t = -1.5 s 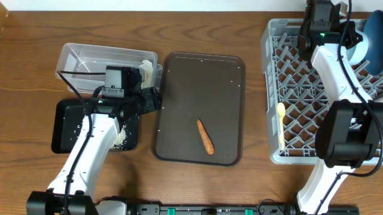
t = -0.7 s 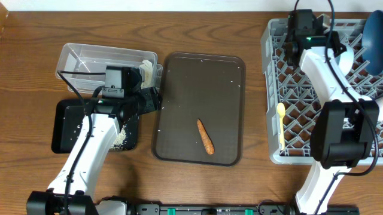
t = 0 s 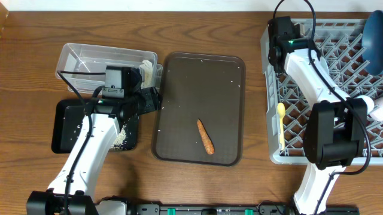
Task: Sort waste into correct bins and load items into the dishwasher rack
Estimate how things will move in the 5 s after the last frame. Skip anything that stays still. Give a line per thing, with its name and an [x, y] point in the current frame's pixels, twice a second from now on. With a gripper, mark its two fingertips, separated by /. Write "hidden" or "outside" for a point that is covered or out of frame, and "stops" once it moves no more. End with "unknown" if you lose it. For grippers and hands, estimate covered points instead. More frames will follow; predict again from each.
orange carrot: [206, 137] [206, 137] [206, 137] [206, 137] [206, 137] [205, 137] [199, 132] [167, 119] [138, 115] [121, 119] [104, 124]
robot's left gripper: [146, 102]/[160, 98] [148, 102]/[162, 98] [181, 121]/[197, 123] [194, 129]/[213, 130] [197, 138]/[211, 136] [200, 136]/[208, 136] [198, 130]/[202, 130] [171, 115]/[174, 114] [103, 108]/[106, 106] [95, 123]/[97, 120] [94, 128]/[104, 118]
robot's right gripper: [305, 60]/[319, 55] [267, 52]/[288, 46] [246, 60]/[271, 53] stops

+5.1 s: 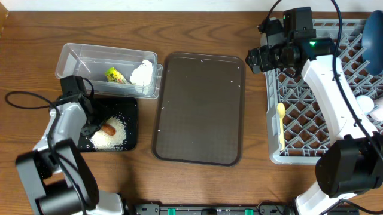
robot's left gripper: [94, 129]/[105, 118] [97, 108]/[113, 99] [104, 120]/[127, 114] [97, 122]/[125, 119] [93, 127]/[126, 125] stops
robot's right gripper: [247, 60]/[270, 54] [257, 38]/[284, 36] [288, 67]/[318, 73] [295, 79]/[329, 83] [296, 102]/[330, 106] [293, 111]/[327, 115] [293, 112]/[328, 116] [285, 107]/[322, 103] [280, 118]/[316, 115] [277, 124]/[311, 120] [277, 124]/[311, 120]

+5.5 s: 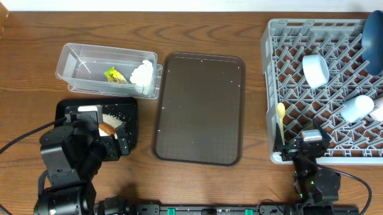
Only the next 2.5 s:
robot's left gripper: [93, 128]/[126, 125] [95, 130]/[128, 128] [103, 124]/[134, 124] [93, 126]/[123, 121] stops

